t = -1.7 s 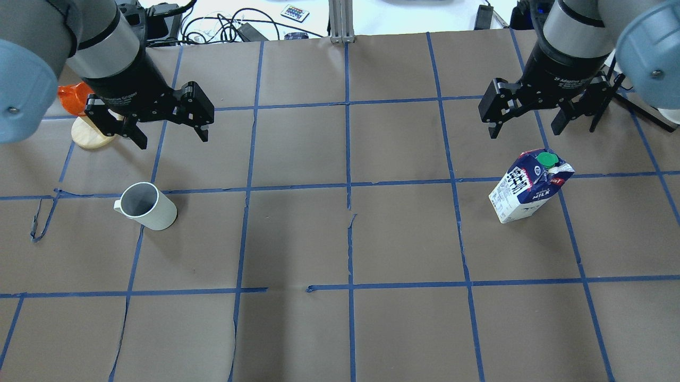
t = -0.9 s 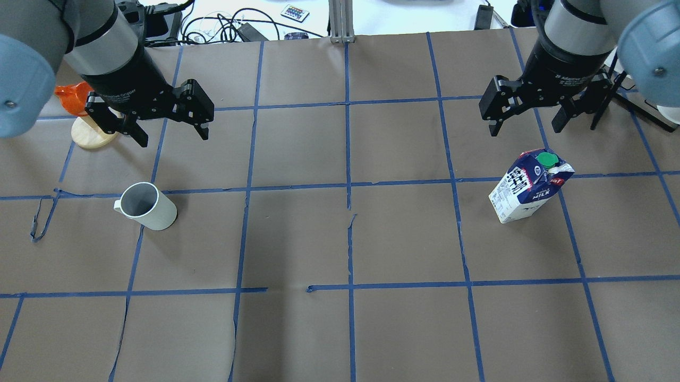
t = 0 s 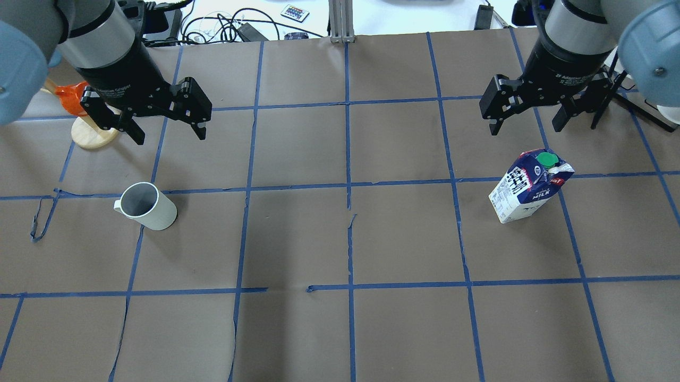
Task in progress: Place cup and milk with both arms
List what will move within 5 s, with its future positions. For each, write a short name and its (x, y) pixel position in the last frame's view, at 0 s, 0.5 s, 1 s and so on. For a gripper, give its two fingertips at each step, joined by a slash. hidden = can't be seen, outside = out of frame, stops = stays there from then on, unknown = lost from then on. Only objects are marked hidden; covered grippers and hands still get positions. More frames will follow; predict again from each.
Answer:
white mug: (147, 206) (147, 206) (147, 206) (147, 206) (147, 206) (147, 206) (149, 208) (158, 206) (182, 199) (256, 185) (314, 182)
robot's left gripper: (145, 141)/(201, 135) (145, 142)/(201, 137) (146, 144)/(202, 138) (154, 167)/(205, 160) (156, 188)/(198, 183) (148, 199)/(186, 196) (162, 202)/(173, 202) (161, 202)/(162, 202) (193, 191)/(195, 191) (272, 173)/(274, 173) (333, 171)/(334, 170)

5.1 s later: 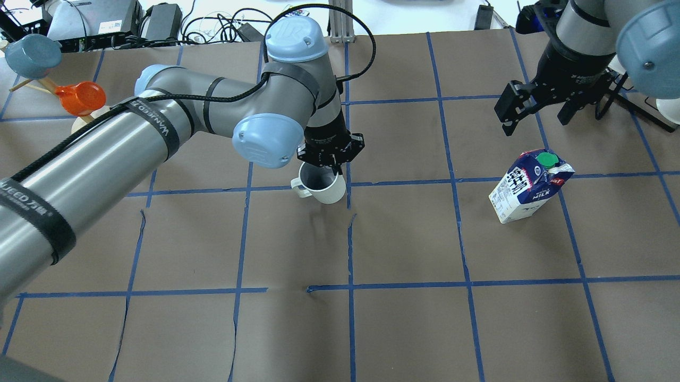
white mug: (320, 181) (332, 179) (343, 177) (348, 175) stops
blue and white milk carton: (529, 186) (529, 186) (529, 186) (529, 186) (529, 186) (530, 185) (530, 185) (490, 173) (446, 161) (412, 156) (398, 155)
robot's left gripper: (336, 170)/(338, 170) (357, 165)/(358, 165) (354, 168)/(366, 166) (315, 150)/(356, 145) (244, 128)/(292, 119) (204, 146)/(258, 137) (183, 129)/(235, 126) (170, 122)/(222, 121) stops
robot's right gripper: (507, 133)/(559, 125) (513, 137)/(560, 125) (517, 151)/(561, 141) (518, 163)/(562, 153) (523, 168)/(563, 160) (528, 171)/(556, 165) (532, 170)/(550, 166) (510, 152)/(529, 151) (451, 139)/(469, 139) (407, 136)/(425, 138) (392, 137)/(409, 139)

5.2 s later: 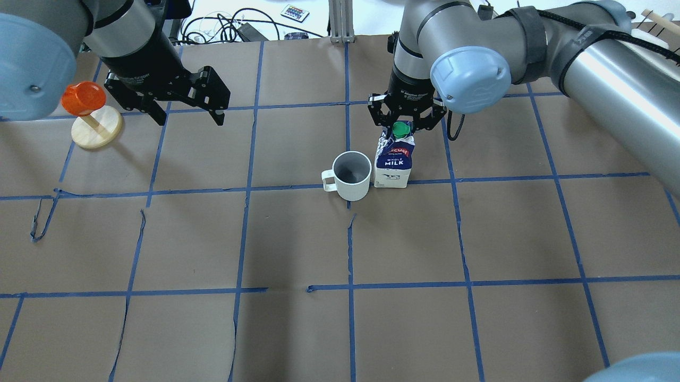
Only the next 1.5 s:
robot's right gripper: (390, 137)/(407, 138) (388, 138)/(406, 139) (381, 132)/(420, 136) (411, 114)/(460, 116)

